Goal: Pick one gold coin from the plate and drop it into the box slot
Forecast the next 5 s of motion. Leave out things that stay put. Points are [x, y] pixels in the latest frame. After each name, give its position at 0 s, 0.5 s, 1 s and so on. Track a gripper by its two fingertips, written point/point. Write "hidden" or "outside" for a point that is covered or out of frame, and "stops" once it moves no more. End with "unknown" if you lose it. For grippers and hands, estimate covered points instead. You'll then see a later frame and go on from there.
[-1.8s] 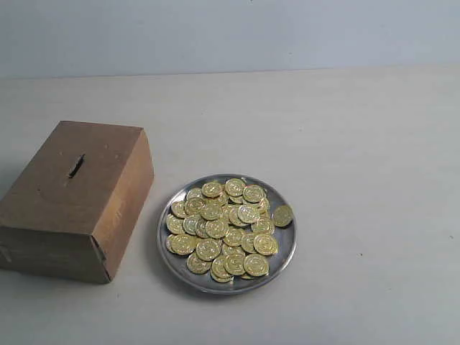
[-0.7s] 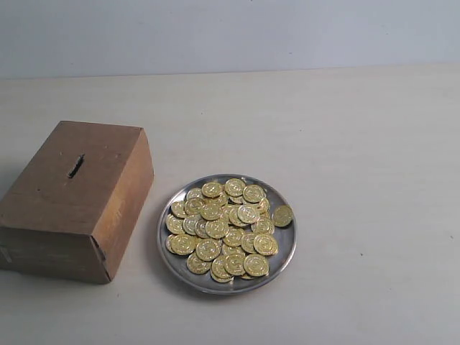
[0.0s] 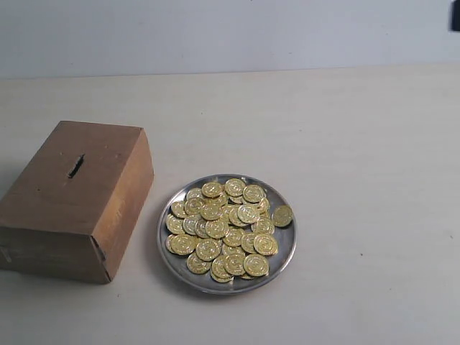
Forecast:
gold coin: [211, 211] [211, 211] [211, 211] [211, 211] [211, 211] [212, 211] [213, 212] [214, 212] [216, 210] [192, 178] [174, 171]
robot's left gripper: outside [7, 188]/[7, 188] [7, 189]/[8, 189] [7, 189]/[8, 189] [7, 189]/[8, 189] [7, 189]/[8, 189] [7, 189]/[8, 189] [7, 189]/[8, 189] [7, 189]/[8, 189] [28, 204]/[28, 205] [61, 151]/[71, 187]
robot's right gripper: [449, 25]/[450, 25] [255, 152]/[255, 151] [191, 209]/[217, 183] [195, 224]/[220, 197] [194, 225]/[220, 199] [197, 224]/[221, 202] [199, 225]/[222, 204] [202, 224]/[222, 206] [203, 222]/[221, 205] [178, 200]/[194, 180] [159, 182]/[177, 160]

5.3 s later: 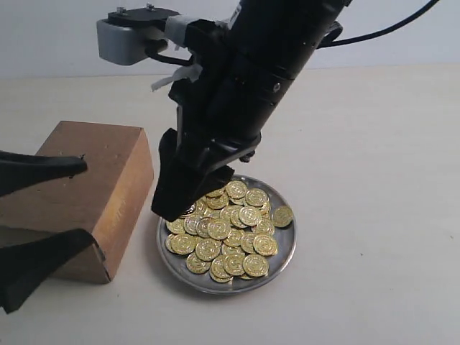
gold coin: [185, 206] [181, 220] [178, 235] [170, 237] [149, 191] [68, 114] [69, 140] [69, 160] hidden hidden hidden
robot's left gripper: [97, 163]/[101, 233] [155, 165]/[147, 234] [162, 203]/[156, 235] [164, 231]/[163, 233] [145, 189]/[145, 191] [74, 117]/[75, 118] [68, 138]/[70, 138] [79, 160]/[80, 160] [68, 155]/[88, 158] outside outside
robot's right gripper: [159, 217]/[176, 191] [130, 253]/[148, 217] [135, 258]/[151, 220] [139, 263]/[155, 225] [244, 101]/[264, 67] outside [418, 28]/[419, 28] [390, 88]/[391, 88] [389, 58]/[390, 57] outside [406, 228]/[406, 227]

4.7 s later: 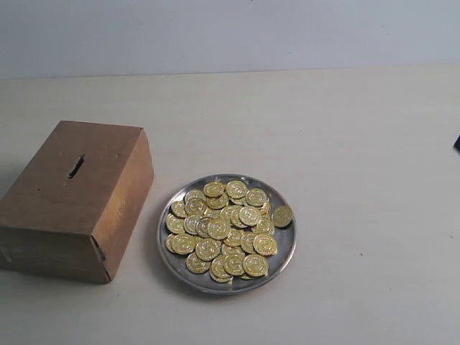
robot's right gripper: outside [394, 252]/[394, 252] [393, 252]/[394, 252] [393, 253]/[394, 252] outside outside outside outside outside stops

